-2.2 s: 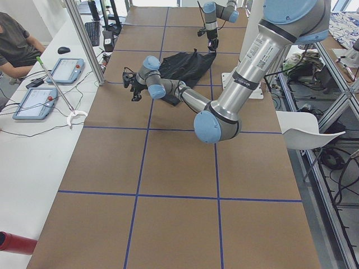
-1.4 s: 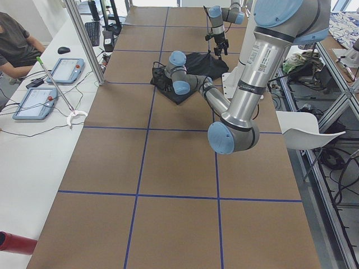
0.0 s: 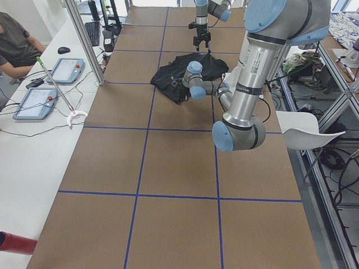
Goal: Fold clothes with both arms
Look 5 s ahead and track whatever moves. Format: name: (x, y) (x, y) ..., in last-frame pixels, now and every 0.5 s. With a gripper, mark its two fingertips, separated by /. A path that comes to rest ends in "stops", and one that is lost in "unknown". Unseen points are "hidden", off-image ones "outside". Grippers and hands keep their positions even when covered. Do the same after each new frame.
black garment: (188, 75) (177, 78) (165, 82) (160, 84) stops
robot's left gripper: (181, 100)/(180, 98) (166, 96)/(166, 96) (135, 89)/(135, 89) (120, 87)/(120, 83) (130, 86)/(131, 78) (143, 90)/(144, 81) (147, 94)/(149, 85) (149, 98)/(150, 89) stops
robot's right gripper: (199, 51)/(207, 48) (198, 51)/(206, 48) (195, 48)/(204, 45) (192, 46)/(200, 44) (179, 49)/(187, 47) (164, 57)/(171, 53) (173, 66)/(177, 61) (191, 71)/(190, 66) (200, 77)/(197, 72) (203, 80)/(200, 76) (201, 77)/(201, 77)

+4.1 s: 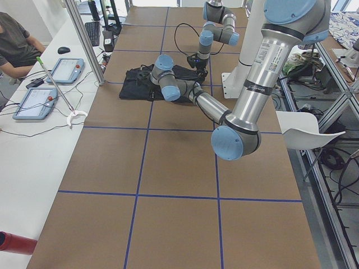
black garment: (161, 85) (161, 84) (161, 84) (163, 83) (169, 81) stops
robot's right gripper: (202, 79)/(198, 74) (203, 80)/(200, 76) (200, 76)/(200, 76) (201, 63)/(201, 63) (210, 58)/(210, 58) (208, 58)/(207, 53) (188, 61)/(186, 52) (165, 70)/(164, 61) (148, 74)/(147, 64) (140, 74)/(140, 68) (141, 77)/(140, 71)

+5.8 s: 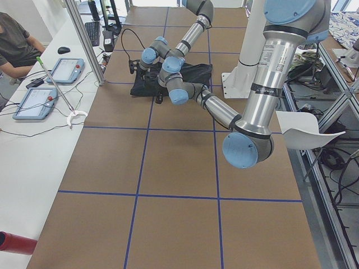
robot's right gripper: (141, 78)/(141, 73) (140, 74)/(140, 74) (137, 68)/(137, 68) (140, 62)/(140, 62) (139, 60)/(139, 58) (141, 61)/(138, 53) (157, 59)/(153, 49) (183, 62)/(178, 53) (193, 64)/(188, 57) (200, 67)/(195, 60) (202, 67)/(199, 62)

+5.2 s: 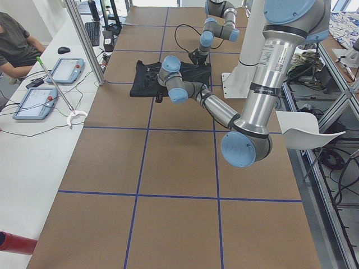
robot's left gripper: (157, 101)/(158, 91) (157, 101)/(158, 91) (157, 100)/(158, 90) (158, 100)/(158, 90) (158, 98)/(159, 88) (158, 93)/(159, 83) stops
robot's right gripper: (201, 66)/(199, 64) (198, 60)/(198, 60) (205, 56)/(205, 56) (205, 57)/(204, 53) (203, 60)/(203, 50) (199, 60)/(205, 54) (197, 60)/(206, 57) (196, 59)/(205, 58) (198, 61)/(208, 59) (200, 62)/(210, 61) (200, 64)/(210, 64)

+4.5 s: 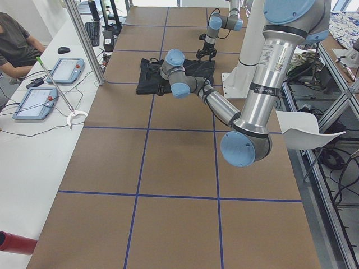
robot's left gripper: (158, 94)/(159, 84) (158, 93)/(160, 83) (158, 93)/(160, 83) (158, 93)/(160, 83) (159, 93)/(160, 83) (165, 88)/(164, 78) (187, 86)/(183, 76) (207, 90)/(202, 82) (210, 93)/(205, 85) (210, 93)/(206, 86) (211, 93)/(207, 87)

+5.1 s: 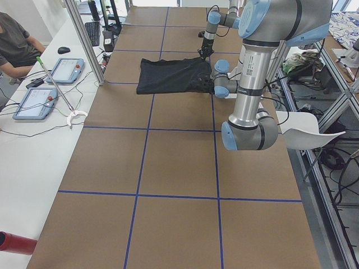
black garment: (174, 76) (174, 76) (173, 75) (171, 75) (169, 75) (164, 76) (160, 77) stops
robot's left gripper: (211, 92)/(207, 88) (209, 86)/(209, 86) (211, 76)/(211, 76) (212, 65)/(211, 65) (186, 64)/(186, 64) (161, 73)/(161, 72) (137, 82)/(136, 78) (137, 81)/(132, 69) (141, 87)/(142, 74) (140, 104)/(148, 93) (136, 135)/(148, 125)
robot's right gripper: (203, 61)/(204, 61) (203, 61)/(204, 61) (203, 59)/(204, 59) (203, 50)/(203, 50) (186, 50)/(186, 50) (162, 54)/(162, 54) (139, 59)/(145, 58) (132, 55)/(144, 54) (139, 47)/(148, 44) (150, 31)/(154, 25) (167, 16)/(168, 11)

